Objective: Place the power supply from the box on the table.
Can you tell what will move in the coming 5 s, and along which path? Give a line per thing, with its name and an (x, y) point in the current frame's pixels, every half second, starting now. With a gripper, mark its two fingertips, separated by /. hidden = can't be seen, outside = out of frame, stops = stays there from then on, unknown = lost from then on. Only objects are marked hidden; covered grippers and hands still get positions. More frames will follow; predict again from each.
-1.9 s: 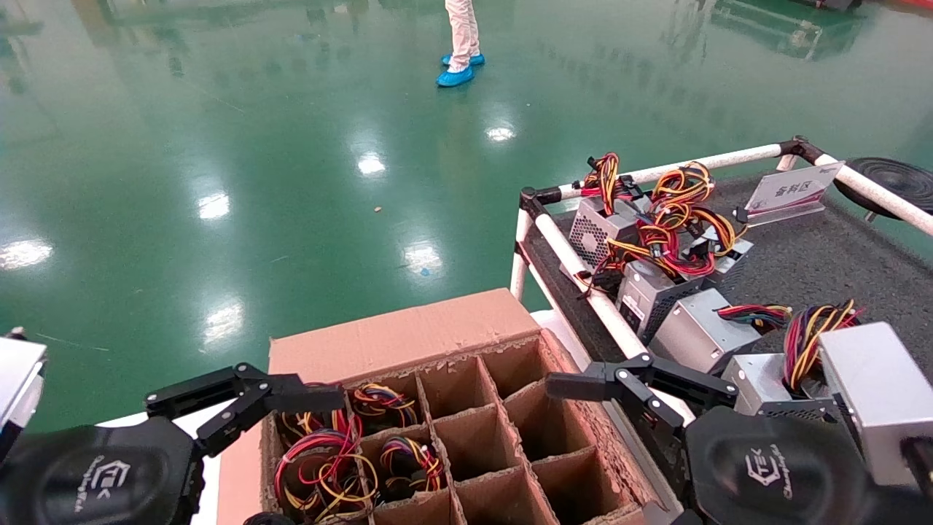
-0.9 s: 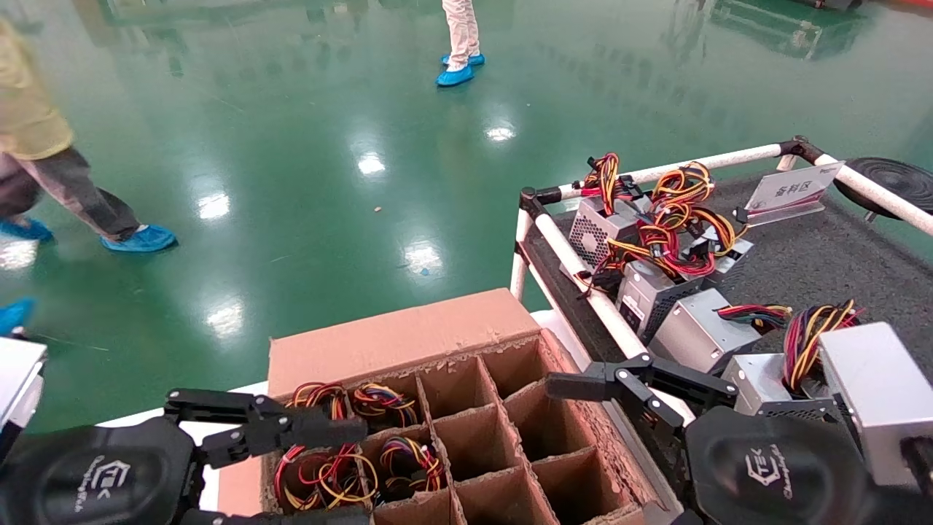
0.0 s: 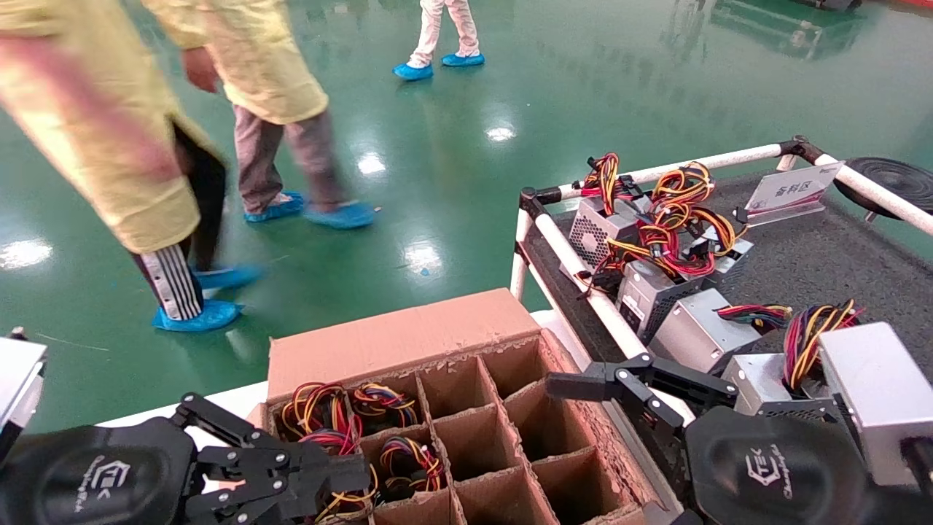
grey power supply with coloured cables: (408, 486) (408, 486) (408, 486) (408, 486) (408, 486) (408, 486) (408, 486) (408, 486) (408, 488) (405, 463) (410, 418)
left gripper: (369, 465)/(369, 480) (370, 458)/(370, 488) (365, 430)/(367, 518) (356, 414)/(358, 523) (345, 400)/(348, 524) stops
right gripper: (547, 385)/(566, 524) (541, 397)/(559, 524) (532, 423)/(539, 524) (482, 437)/(476, 524) (426, 450)/(406, 524) (404, 442)/(384, 510) (396, 440)/(376, 506) (389, 451)/(377, 489) (392, 465)/(386, 480) (390, 404)/(386, 417) (388, 337)/(385, 350)

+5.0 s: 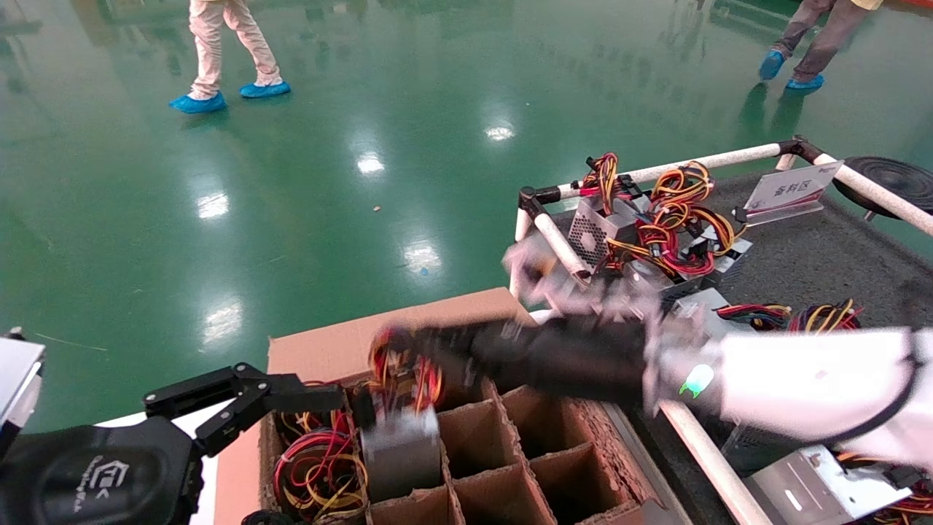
grey power supply with coloured cables: (402, 435) (524, 189) (651, 44) (787, 53) (856, 83) (823, 145) (789, 206) (765, 218) (744, 218) (722, 217) (716, 232)
right gripper: (388, 337)/(385, 350) outside outside outside outside outside (813, 144)/(805, 153) (794, 149)/(785, 157) (769, 155)/(760, 163) (744, 161)/(735, 168) (737, 187)/(728, 196)

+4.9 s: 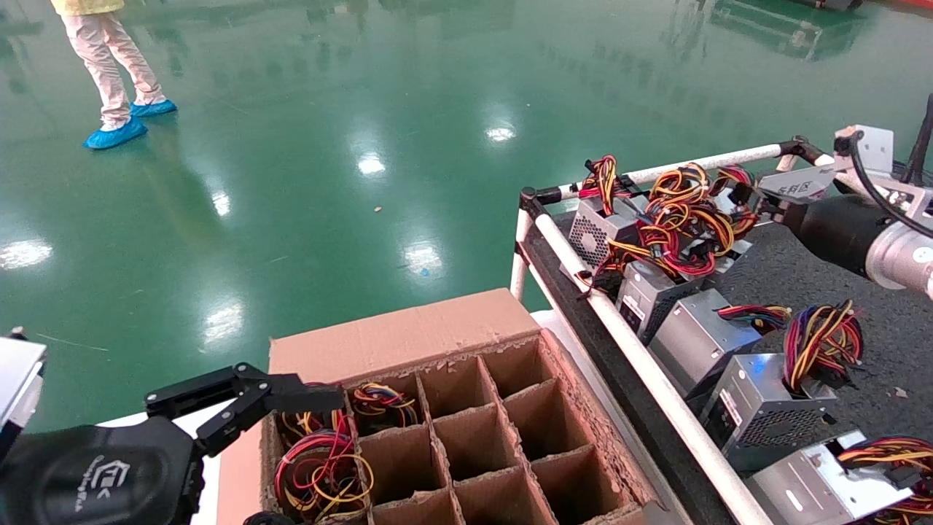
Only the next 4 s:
right gripper: (736, 187)/(727, 195) (739, 191)/(730, 198) (749, 180)/(727, 183) (758, 151)/(726, 147) (752, 136)/(708, 132) (719, 143)/(662, 154) (651, 197)/(603, 249) (575, 310)/(546, 437) (545, 394)/(556, 515)

